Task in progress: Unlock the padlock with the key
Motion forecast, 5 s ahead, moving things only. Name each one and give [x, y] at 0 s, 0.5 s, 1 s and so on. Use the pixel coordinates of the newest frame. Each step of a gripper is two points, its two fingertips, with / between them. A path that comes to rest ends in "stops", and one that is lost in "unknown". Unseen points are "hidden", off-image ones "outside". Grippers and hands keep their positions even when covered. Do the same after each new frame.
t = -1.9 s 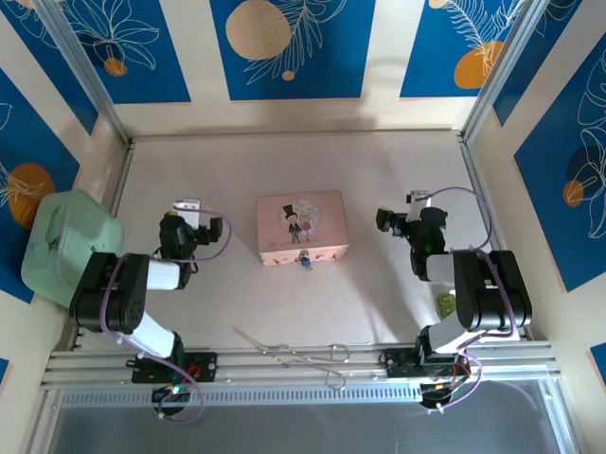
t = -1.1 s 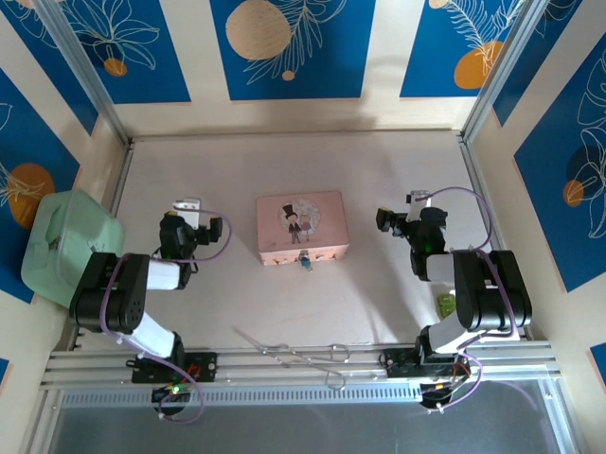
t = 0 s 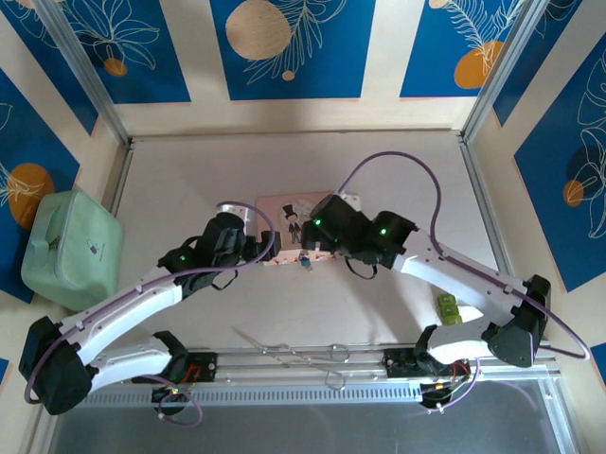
robot's left gripper: [244, 235]/[276, 237] [259, 258]/[284, 254] [271, 259]/[292, 253] [269, 255]/[289, 248] [268, 253]/[286, 248] [246, 247]/[269, 244] [244, 247]/[266, 244] [249, 248]/[272, 246] [258, 250]/[278, 247] stops
robot's right gripper: [314, 233]/[352, 235] [320, 252]/[350, 251] [316, 266]/[339, 264] [304, 266]/[324, 263] [297, 263]/[318, 260] [297, 266]/[320, 262] [301, 264]/[326, 262] [304, 263]/[328, 262] [297, 261]/[321, 258] [298, 257]/[320, 255] [301, 257]/[319, 255]

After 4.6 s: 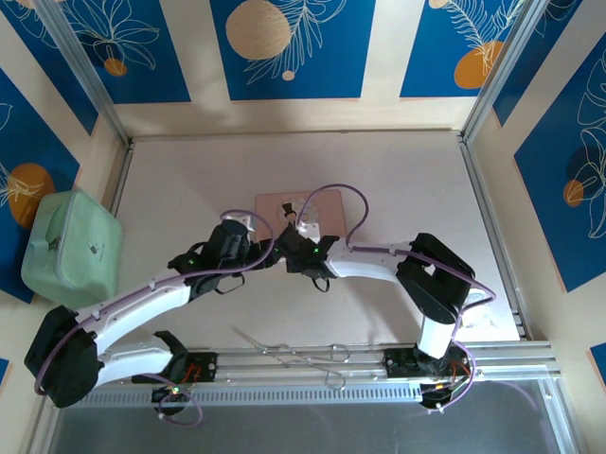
robot's left gripper: [260, 251]/[278, 248] [255, 252]/[274, 248] [240, 238]/[261, 233] [246, 244]/[266, 240] [246, 248]/[265, 244] [244, 252]/[263, 248] [250, 264]/[264, 260] [282, 272]/[289, 271] [295, 276]/[304, 276] [298, 270]/[305, 270] [296, 268]/[303, 267]
robot's right gripper: [298, 258]/[320, 255] [301, 258]/[320, 256] [295, 257]/[312, 255] [300, 257]/[315, 255] [301, 256]/[312, 254] [304, 256]/[311, 255] [303, 257]/[309, 256] [305, 261]/[311, 260] stops

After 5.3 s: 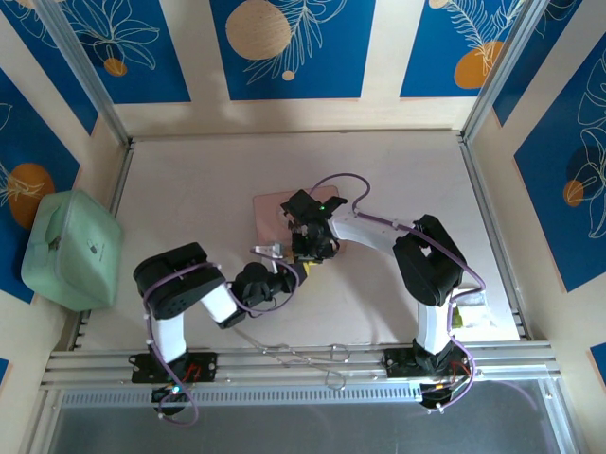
small blue padlock: [305, 261] [307, 260] [308, 259] [308, 258] hidden hidden [307, 249] stops
robot's left gripper: [300, 265]/[306, 265] [303, 264]/[305, 264] [302, 263]/[308, 263] [306, 262]/[306, 262] [308, 260]/[308, 260] [308, 260]/[308, 260] [307, 258]/[307, 258] stops
robot's right gripper: [302, 262]/[308, 262] [304, 260]/[310, 260] [303, 259]/[309, 260] [304, 258]/[310, 259] [300, 254]/[320, 259] [302, 250]/[314, 256] [306, 248]/[310, 250] stops

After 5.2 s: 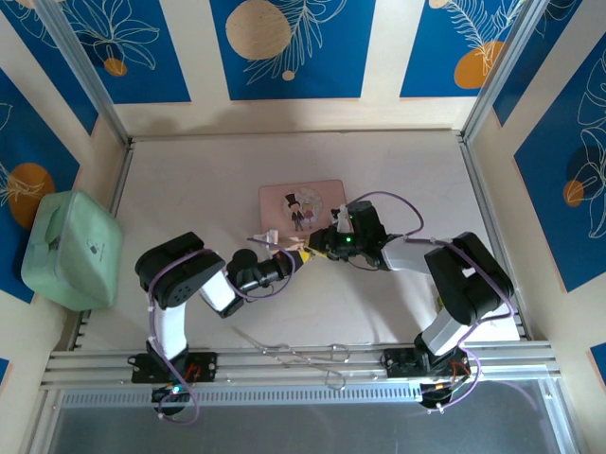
small blue padlock: [307, 247] [302, 246] [296, 250] [297, 249] [296, 251] [296, 250] [296, 249] [293, 249] stops
robot's left gripper: [306, 255]/[306, 255] [303, 258]/[308, 254] [296, 265]/[299, 262] [295, 254]/[297, 250] [296, 267]/[299, 262] [297, 259]/[299, 254] [297, 256]/[297, 255] [290, 255]/[290, 255] stops
robot's right gripper: [307, 245]/[312, 248] [307, 246]/[307, 246] [302, 248]/[302, 248] [303, 249]/[303, 249] [302, 249]/[302, 249] [301, 249]/[302, 249] [302, 248]/[302, 248] [296, 246]/[306, 254] [294, 245]/[305, 251] [288, 240]/[295, 244] [292, 243]/[293, 243]

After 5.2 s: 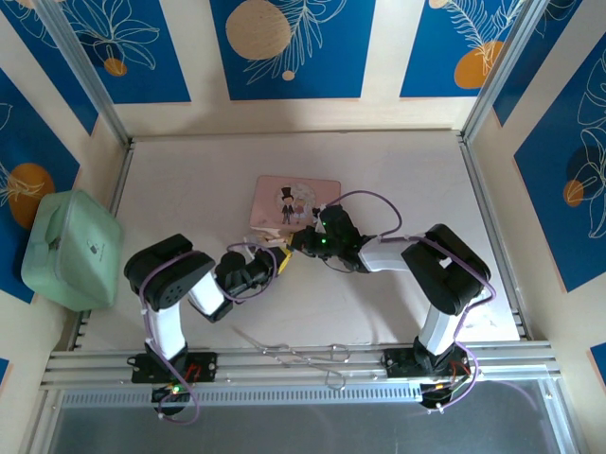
robot's left gripper: [287, 254]/[288, 252] [290, 260]/[291, 257] [287, 258]/[288, 253] [286, 258]/[287, 252] [286, 261]/[287, 254] [287, 256]/[288, 253] [287, 253]/[288, 252] [287, 253]/[287, 253] [282, 258]/[304, 262] [252, 254]/[262, 249] [269, 267]/[276, 262]

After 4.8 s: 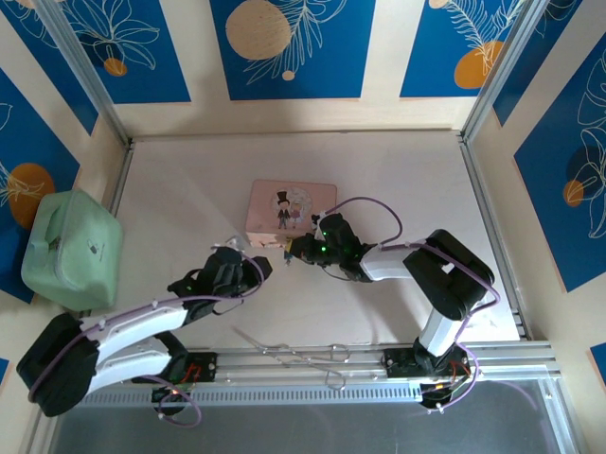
robot's left gripper: [260, 269]/[269, 264] [281, 263]/[286, 259] [280, 262]/[285, 257] [282, 266]/[285, 261] [283, 264]/[286, 260] [281, 262]/[284, 257] [274, 254]/[277, 248] [233, 236]/[242, 225] [231, 234]/[242, 223] [245, 224]/[255, 215] [245, 232]/[254, 226]
robot's right gripper: [291, 249]/[291, 249] [291, 249]/[291, 249] [291, 248]/[291, 249] [291, 248]/[291, 248] [291, 248]/[291, 248] [291, 247]/[291, 247] [290, 249]/[290, 249] [294, 260]/[305, 261] [301, 264]/[313, 262] [331, 256]/[332, 256] [329, 250]/[330, 250]

